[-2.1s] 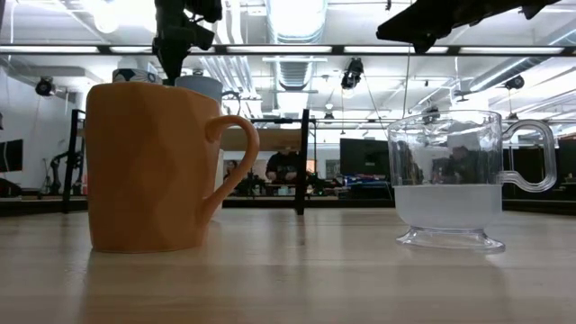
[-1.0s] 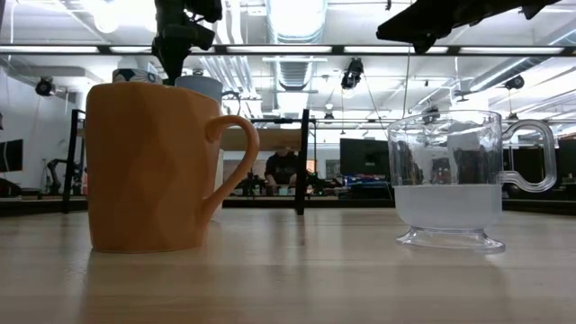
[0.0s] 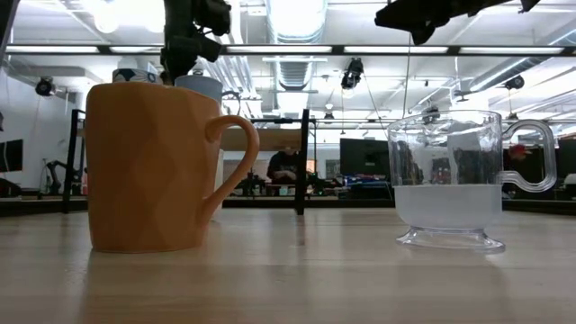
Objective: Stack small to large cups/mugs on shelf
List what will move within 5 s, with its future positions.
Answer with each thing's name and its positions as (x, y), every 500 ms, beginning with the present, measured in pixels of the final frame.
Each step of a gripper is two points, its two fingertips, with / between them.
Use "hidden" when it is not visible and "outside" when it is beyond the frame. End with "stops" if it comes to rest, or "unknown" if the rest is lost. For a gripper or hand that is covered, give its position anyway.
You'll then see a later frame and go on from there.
robot's left gripper: (182, 99)/(182, 99) (183, 99)/(183, 99) (183, 99)/(183, 99) (183, 99)/(183, 99) (183, 99)/(184, 98) (184, 90)/(186, 90) (186, 78)/(186, 77) (188, 88)/(188, 88) (190, 96)/(190, 96) (184, 107)/(184, 107) (178, 107)/(178, 107)

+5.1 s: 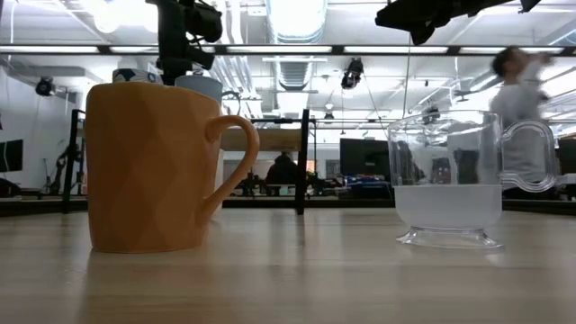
robot's left gripper: (178, 107)/(178, 107) (170, 107)/(170, 107) (166, 106)/(166, 106) (166, 105)/(166, 105) (184, 91)/(184, 91) (208, 87)/(208, 87) (201, 101)/(201, 101) (195, 103)/(195, 103) (198, 98)/(198, 98) (204, 94)/(204, 94) (203, 101)/(203, 101)

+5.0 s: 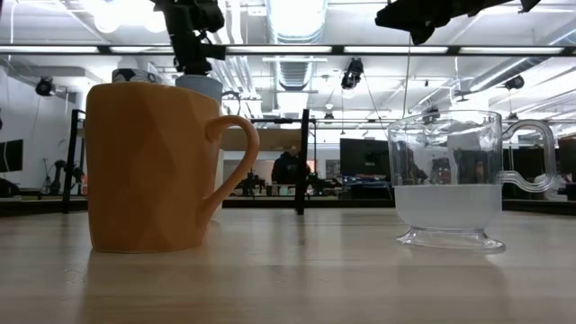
robot's left gripper: (203, 101)/(203, 101) (197, 111)/(197, 111) (210, 80)/(210, 80) outside outside outside outside outside outside outside outside
robot's right gripper: (376, 19)/(374, 22) (376, 18)/(374, 22) (376, 19)/(374, 22) (371, 18)/(369, 23) (355, 18)/(353, 24) (357, 20)/(353, 27) (277, 45)/(276, 51) (222, 79)/(223, 83) (179, 78)/(183, 84) (159, 127)/(173, 132) (163, 155)/(176, 156)

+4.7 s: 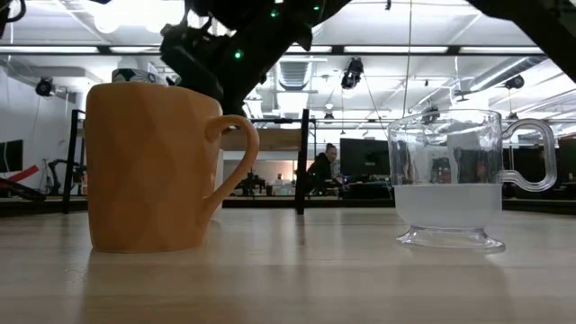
white mug: (198, 183) (198, 183) (198, 173) (198, 157) (204, 134) (234, 82) (265, 30) (271, 49) (277, 68) (271, 79) (265, 90)
robot's right gripper: (161, 146)/(176, 149) (165, 155)/(177, 157) (170, 156)/(174, 156) (170, 151)/(170, 151) (178, 98)/(178, 98) (220, 3)/(220, 3) (256, 0)/(257, 1) (270, 40)/(270, 40) (270, 48)/(270, 48) (255, 59)/(255, 59) (252, 76)/(252, 76)

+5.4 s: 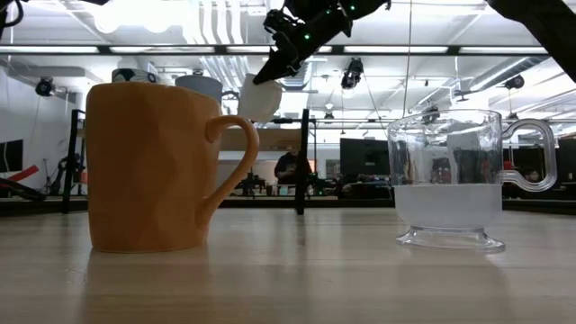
white mug: (260, 98) (261, 99) (261, 101) (262, 103) (263, 104) (264, 108) (264, 109) stops
robot's right gripper: (253, 81)/(253, 81) (253, 82)/(253, 82) (255, 84)/(255, 84) (255, 87)/(255, 87) (256, 88)/(256, 88) (256, 93)/(256, 93) (256, 93)/(256, 93) (256, 94)/(256, 94) (256, 96)/(256, 97) (255, 96)/(256, 97) (253, 82)/(254, 83)

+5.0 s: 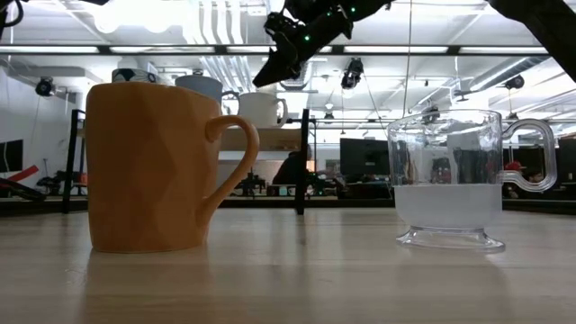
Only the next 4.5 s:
robot's left gripper: outside outside outside outside outside (268, 30)/(268, 30) (257, 62)/(257, 62) (259, 99)/(259, 99) (251, 103)/(251, 103) (244, 105)/(244, 105)
robot's right gripper: (253, 82)/(254, 83) (261, 49)/(261, 50) (306, 26)/(306, 26) (348, 30)/(348, 31) (377, 40)/(377, 41) (385, 49)/(384, 50) stops

